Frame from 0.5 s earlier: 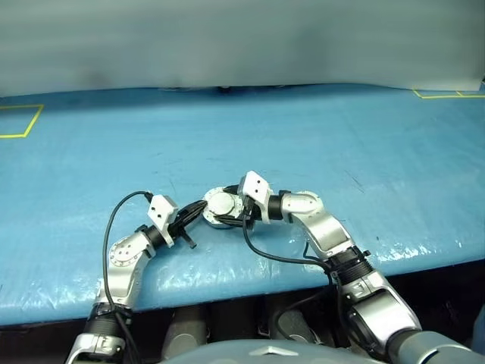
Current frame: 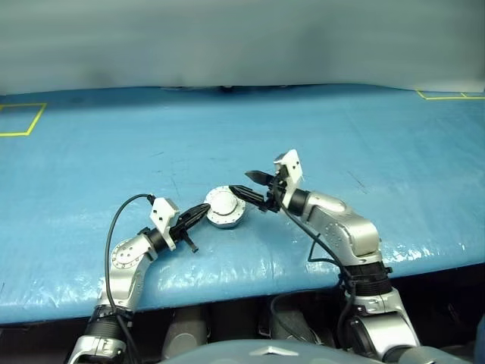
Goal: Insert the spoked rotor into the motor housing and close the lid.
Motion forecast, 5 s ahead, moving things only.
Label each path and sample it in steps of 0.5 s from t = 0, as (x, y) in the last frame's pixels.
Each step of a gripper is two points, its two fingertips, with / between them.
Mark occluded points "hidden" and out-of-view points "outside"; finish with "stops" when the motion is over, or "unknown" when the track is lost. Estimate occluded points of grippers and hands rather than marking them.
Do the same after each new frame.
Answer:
round silver motor housing: (225, 206) (225, 205) (224, 204) (232, 195) (241, 179) (229, 183) (220, 192) (201, 184) (176, 165) (166, 164) (165, 162)
left gripper: (207, 203)/(210, 206) (204, 201)/(207, 202) (200, 198)/(204, 199) (199, 195)/(204, 194) (203, 191)/(210, 188) (214, 190)/(221, 183) (220, 190)/(228, 181) (202, 181)/(208, 172) (175, 158)/(178, 151) (157, 150)/(161, 149) (151, 150)/(169, 150)
right gripper: (229, 187)/(245, 173) (233, 190)/(245, 184) (238, 194)/(245, 195) (249, 187)/(252, 193) (260, 171)/(259, 178) (248, 173)/(248, 181) (238, 179)/(239, 187) (249, 167)/(251, 175) (263, 161)/(264, 168) (268, 163)/(269, 170) (274, 165)/(284, 168)

